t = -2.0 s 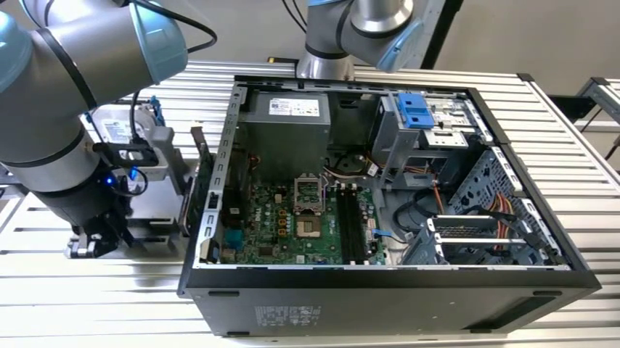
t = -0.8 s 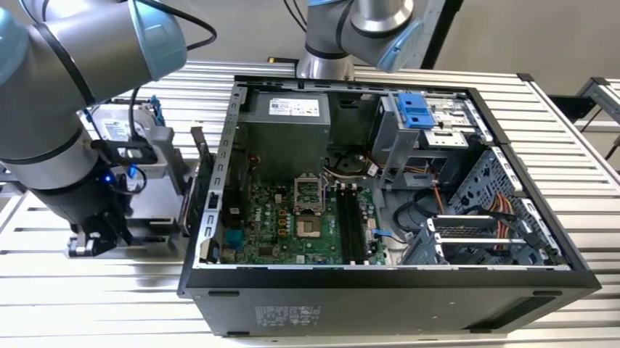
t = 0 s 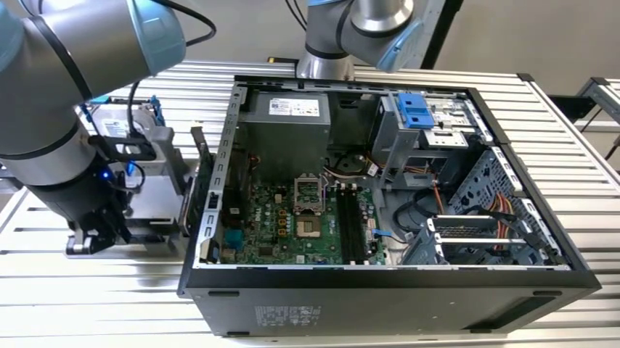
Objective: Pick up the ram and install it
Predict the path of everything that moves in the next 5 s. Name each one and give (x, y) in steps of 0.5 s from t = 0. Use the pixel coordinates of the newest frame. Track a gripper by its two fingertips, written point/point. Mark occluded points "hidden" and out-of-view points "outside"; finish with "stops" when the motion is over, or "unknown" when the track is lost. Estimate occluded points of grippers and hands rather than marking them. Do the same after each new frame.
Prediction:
RAM stick: (119, 240) (119, 239) (118, 238) (118, 238) (118, 237) (117, 236) (116, 235) (115, 233) (114, 231) stops
gripper: (122, 240)/(122, 240) (122, 239)/(122, 239) (121, 239)/(121, 239) (121, 238)/(121, 238) (120, 238)/(120, 238) (120, 237)/(120, 237) (119, 235)/(119, 235) (117, 234)/(117, 234) (116, 232)/(116, 232) stops

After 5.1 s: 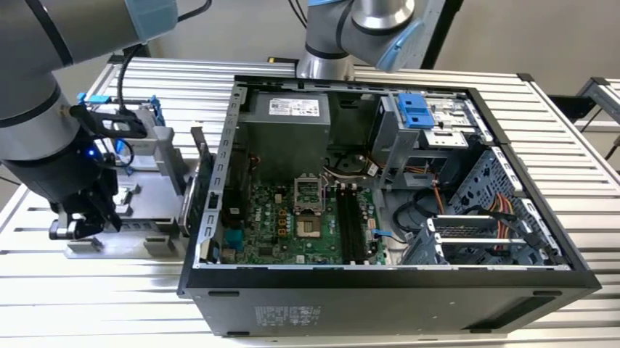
RAM stick: (110, 227) (109, 225) (108, 223) (106, 221) (105, 219) (103, 217) (102, 215) (100, 213) (99, 211) (97, 208) (95, 206)
gripper: (113, 228)/(113, 228) (112, 226)/(112, 226) (110, 224)/(110, 224) (109, 222)/(109, 222) (107, 220)/(107, 220) (106, 217)/(106, 217) (104, 215)/(104, 215) (103, 214)/(103, 214) (102, 212)/(102, 212) (100, 209)/(100, 209) (98, 207)/(98, 207)

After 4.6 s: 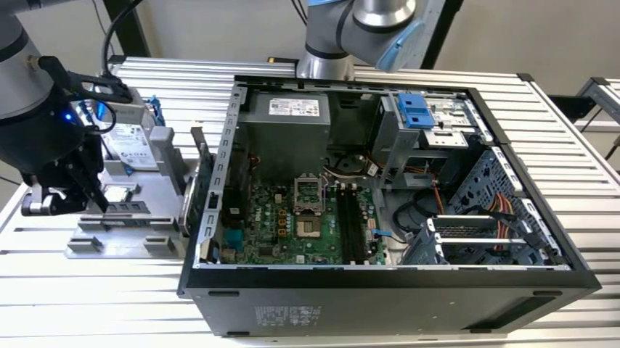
RAM stick: (97, 208) (95, 205) (94, 203) (93, 201) (90, 197) (88, 194) (87, 191) (87, 186) (86, 182) (84, 178) (82, 175)
gripper: (100, 209)/(100, 209) (98, 206)/(98, 206) (97, 204)/(97, 204) (97, 202)/(97, 202) (95, 199)/(95, 199) (93, 196)/(93, 196) (92, 192)/(92, 192) (93, 187)/(93, 187) (93, 183)/(93, 183) (91, 179)/(91, 179) (89, 175)/(89, 175)

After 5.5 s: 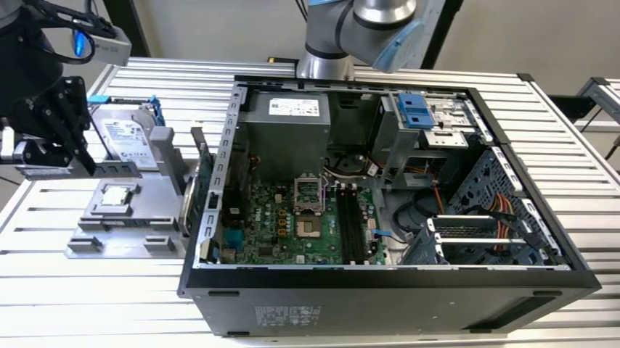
RAM stick: (78, 171) (75, 167) (73, 165) (71, 163) (72, 162) (74, 162) (82, 162) (91, 162) (101, 162) (111, 162) (119, 162)
gripper: (87, 171)/(87, 171) (84, 167)/(84, 167) (82, 164)/(82, 164) (81, 162)/(81, 162) (81, 162)/(81, 162) (83, 162)/(83, 162) (90, 162)/(90, 162) (99, 162)/(99, 162) (109, 163)/(109, 163) (119, 163)/(119, 163) (126, 163)/(126, 163)

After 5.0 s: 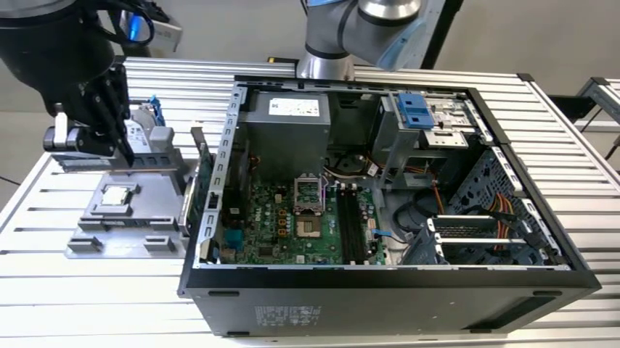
RAM stick: (119, 162) (121, 161) (123, 159) (127, 159) (133, 159) (135, 159) (137, 158) (141, 158) (144, 158) (148, 158) (151, 158)
gripper: (126, 163)/(126, 163) (128, 160)/(128, 160) (130, 159)/(130, 159) (138, 159)/(138, 159) (144, 159)/(144, 159) (144, 159)/(144, 159) (148, 159)/(148, 159) (151, 159)/(151, 159) (153, 158)/(153, 158) (157, 158)/(157, 158) (160, 158)/(160, 158)

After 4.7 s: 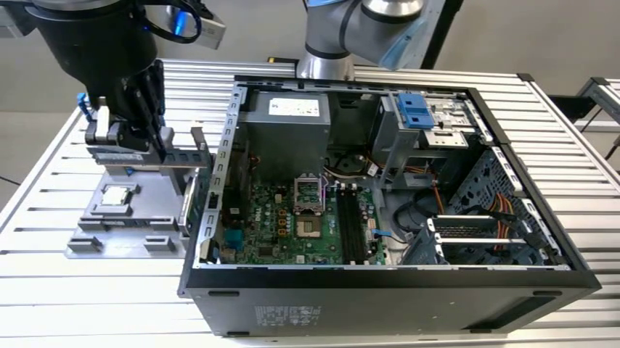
RAM stick: (149, 158) (152, 158) (156, 158) (159, 158) (162, 158) (166, 158) (170, 157) (174, 157) (180, 157) (186, 157) (193, 157)
gripper: (158, 158)/(158, 158) (160, 158)/(160, 158) (163, 158)/(163, 158) (167, 158)/(167, 158) (172, 158)/(172, 158) (176, 158)/(176, 158) (180, 158)/(180, 158) (185, 157)/(185, 157) (190, 157)/(190, 157) (196, 157)/(196, 157) (203, 157)/(203, 157)

